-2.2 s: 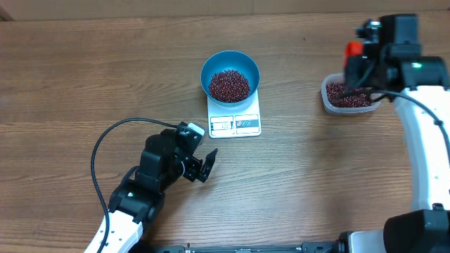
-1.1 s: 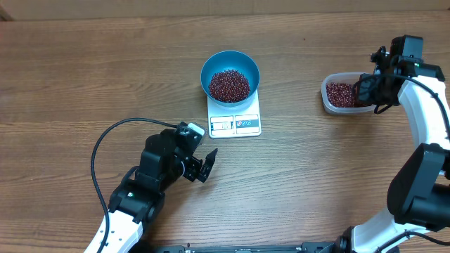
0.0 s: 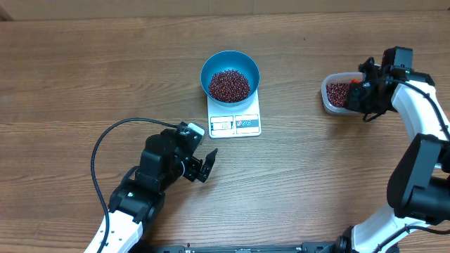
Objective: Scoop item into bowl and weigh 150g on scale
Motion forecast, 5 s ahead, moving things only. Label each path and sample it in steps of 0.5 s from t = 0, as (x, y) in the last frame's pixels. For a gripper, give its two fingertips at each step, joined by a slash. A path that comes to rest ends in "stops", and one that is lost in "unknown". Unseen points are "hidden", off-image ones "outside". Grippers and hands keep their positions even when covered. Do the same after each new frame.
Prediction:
red measuring scoop: (356, 87) (346, 90) (348, 87) (354, 85) (343, 79) (297, 69) (264, 66) (243, 65) hidden (246, 57) (292, 53)
robot's right gripper: (346, 104)/(346, 104) (337, 104)/(337, 104) (348, 100)/(348, 100) (356, 97)/(356, 97) (357, 95)/(357, 95) (305, 86)/(305, 86) (255, 83)/(255, 83) (246, 81)/(246, 81) (244, 80)/(244, 80) (244, 81)/(244, 81) (305, 71)/(305, 71)

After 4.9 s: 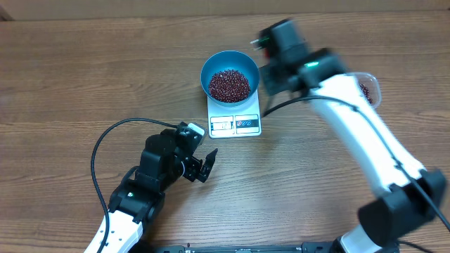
red measuring scoop: (269, 54) (350, 60) (361, 78) (349, 84) (340, 90) (345, 92) (355, 89) (351, 79) (304, 74) (251, 71) hidden
robot's right gripper: (284, 74)/(284, 74) (362, 83)/(362, 83) (353, 102)/(353, 102) (343, 107)/(343, 107) (334, 106)/(334, 106) (344, 106)/(344, 106) (356, 102)/(356, 102) (351, 94)/(351, 94) (309, 90)/(309, 90) (259, 86)/(259, 86) (244, 85)/(244, 85)

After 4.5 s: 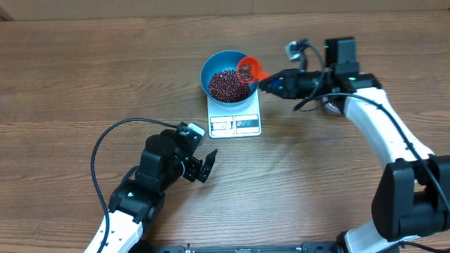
red measuring scoop: (251, 71) hidden hidden (238, 57) (262, 57) (361, 59) (352, 80) (354, 91) (350, 91) (345, 91) (341, 91)
robot's right gripper: (259, 86)/(259, 86) (244, 85)/(244, 85) (241, 82)/(241, 82) (246, 79)/(246, 79) (266, 73)/(266, 73) (358, 81)/(358, 81) (350, 99)/(350, 99) (354, 103)/(354, 103) (354, 107)/(355, 107) (344, 107)/(344, 107) (337, 106)/(337, 106)

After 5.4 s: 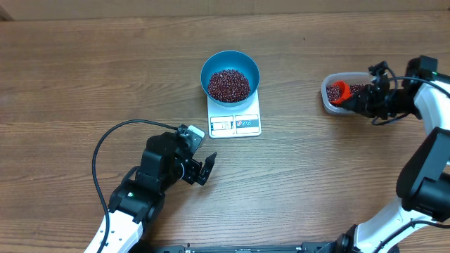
red measuring scoop: (342, 93) (354, 91) (352, 91) (315, 74) (260, 65) (239, 72) (234, 66) hidden (239, 58) (283, 49) (349, 56)
robot's right gripper: (343, 105)/(343, 105) (356, 103)/(356, 103) (354, 104)/(354, 104) (319, 89)/(319, 89) (267, 80)/(267, 80) (244, 88)/(244, 88) (241, 82)/(241, 82) (242, 80)/(242, 80) (242, 79)/(242, 79) (290, 54)/(290, 54) (362, 75)/(362, 75)

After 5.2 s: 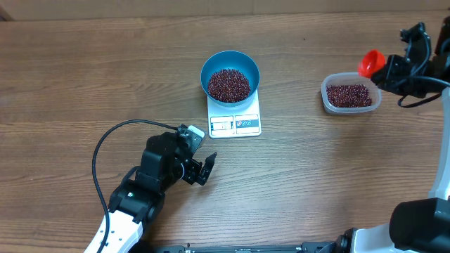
red measuring scoop: (373, 65) (374, 79) (367, 86) (358, 89) (349, 92) (342, 94) hidden hidden hidden (324, 54) (257, 53)
robot's right gripper: (374, 80)/(374, 80) (375, 92)/(375, 92) (367, 99)/(367, 99) (363, 102)/(363, 102) (353, 109)/(353, 109) (344, 108)/(344, 108) (360, 103)/(360, 103) (365, 99)/(365, 99) (352, 96)/(352, 96) (323, 66)/(323, 66) (263, 70)/(263, 70)

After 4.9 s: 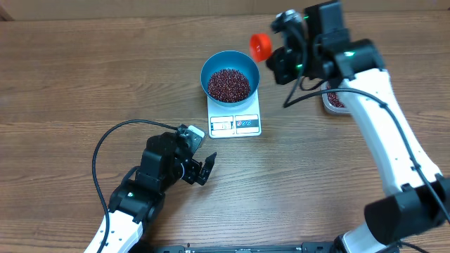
red measuring scoop: (262, 49) (242, 68) (241, 69) (237, 72) (234, 75) (239, 73) (240, 60) (240, 61) (240, 63) (238, 64) (244, 61)
robot's right gripper: (270, 65)/(270, 65) (249, 82)/(249, 82) (251, 82)/(251, 82) (246, 89)/(246, 89) (238, 93)/(238, 93) (247, 84)/(247, 84) (251, 70)/(251, 70) (250, 73)/(250, 73) (248, 76)/(248, 76) (247, 77)/(247, 77) (253, 74)/(253, 74)

